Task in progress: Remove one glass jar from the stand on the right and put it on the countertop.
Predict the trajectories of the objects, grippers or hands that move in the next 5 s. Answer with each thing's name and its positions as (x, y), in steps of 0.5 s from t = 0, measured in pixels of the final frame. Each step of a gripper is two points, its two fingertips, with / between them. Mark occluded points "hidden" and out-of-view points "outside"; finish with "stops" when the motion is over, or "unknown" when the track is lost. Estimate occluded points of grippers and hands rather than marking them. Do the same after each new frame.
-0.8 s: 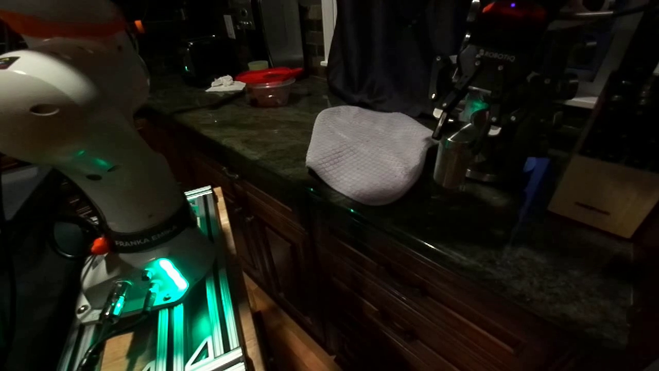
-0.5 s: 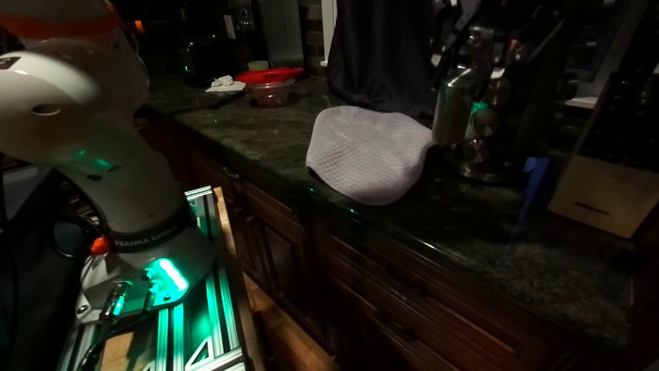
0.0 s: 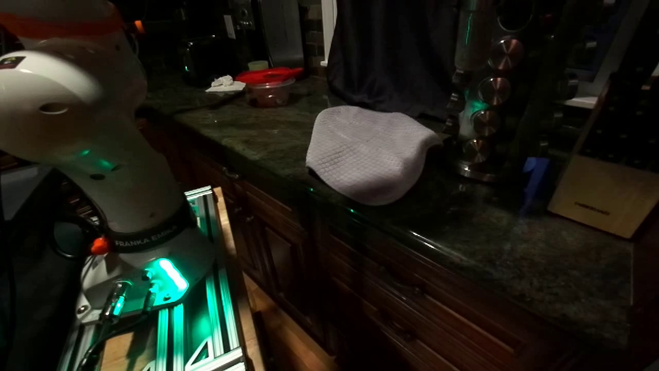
glass spice jar with metal lid: (474, 36) hidden hidden (504, 3) (503, 1) (497, 7) (489, 20) (481, 32) (465, 40) (464, 80) (464, 132)
black two-finger gripper: (457, 9)/(498, 11) outside outside outside outside outside outside (467, 7)/(506, 11) (453, 11)/(492, 14) (450, 53)/(490, 57) (449, 109)/(489, 114)

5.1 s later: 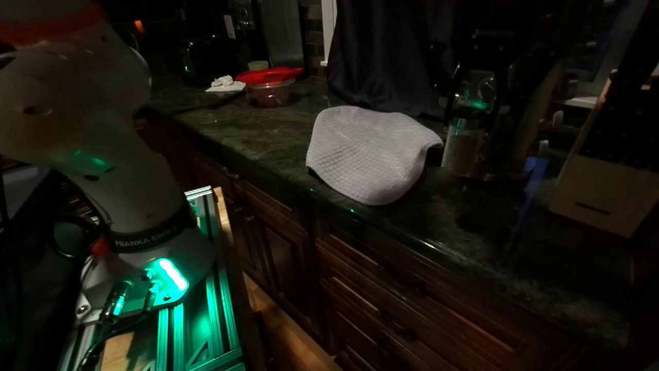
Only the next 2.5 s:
glass spice jar with metal lid: (463, 146) (467, 173) (459, 188) (453, 197) stops
black two-finger gripper: (448, 124)/(488, 130) (452, 152)/(491, 159) (444, 167)/(482, 174) (434, 171)/(482, 181) (428, 127)/(504, 139) (432, 68)/(521, 78)

